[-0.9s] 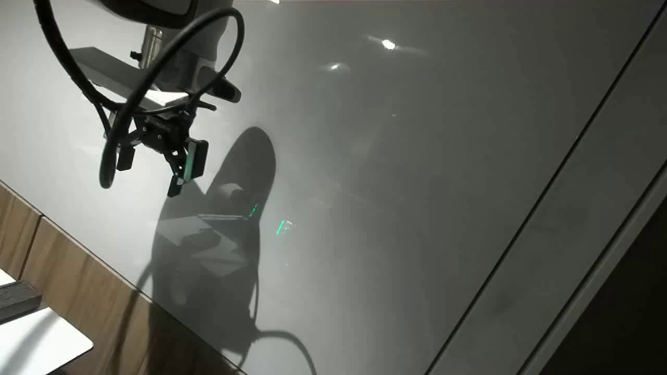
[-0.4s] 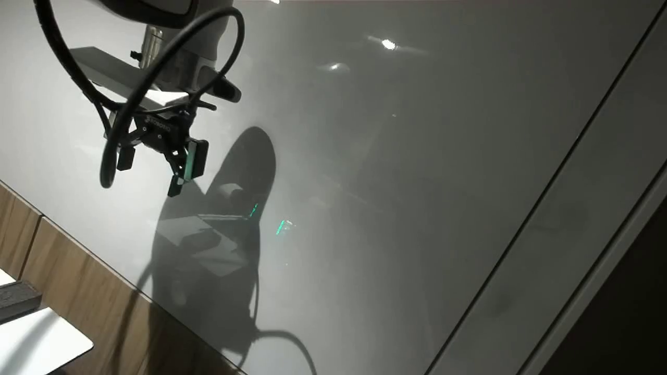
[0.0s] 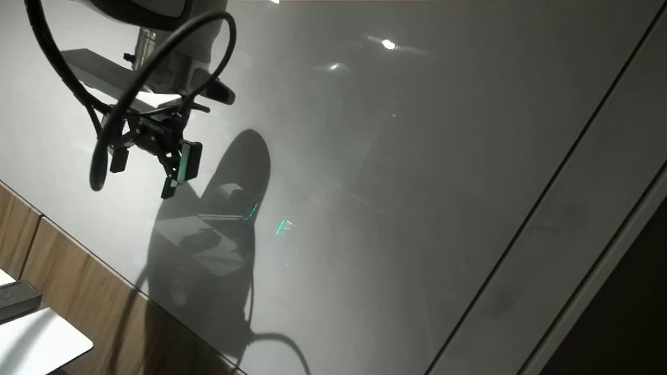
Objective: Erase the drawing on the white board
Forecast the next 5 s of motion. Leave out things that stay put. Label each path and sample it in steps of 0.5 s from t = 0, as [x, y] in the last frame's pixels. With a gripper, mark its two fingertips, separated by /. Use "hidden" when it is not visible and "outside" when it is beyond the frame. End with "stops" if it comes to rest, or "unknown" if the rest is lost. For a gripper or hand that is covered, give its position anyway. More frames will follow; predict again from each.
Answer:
black whiteboard eraser: [4, 305] [4, 305] [4, 305] [4, 305] [4, 305] [4, 305] [4, 305] [4, 305] [3, 302] [2, 299] [21, 236]
gripper: [165, 197]/[119, 174] [119, 207]/[72, 183] [68, 227]/[19, 203] [33, 258]/outside [33, 266]/outside [42, 285]/outside [29, 297]/outside [19, 306]/outside [12, 308]/outside [10, 303]/outside [42, 236]/[17, 224]

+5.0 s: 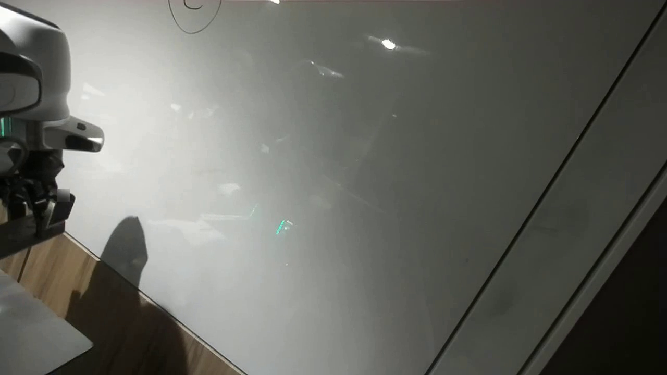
black whiteboard eraser: [21, 236] [73, 150] [114, 103] [146, 79] [143, 48] [139, 17] [130, 24] [131, 39] [145, 43] [156, 32] [166, 16]
gripper: [42, 236]/[17, 224] [98, 146]/[74, 135] [139, 99]/[117, 89] [166, 78]/[143, 68] [191, 52]/[167, 43] [166, 11]/[140, 2] [149, 10]/[124, 1] [152, 39]/[129, 31] [169, 33]/[146, 26] [173, 28]/[150, 22] [181, 14]/[159, 9]

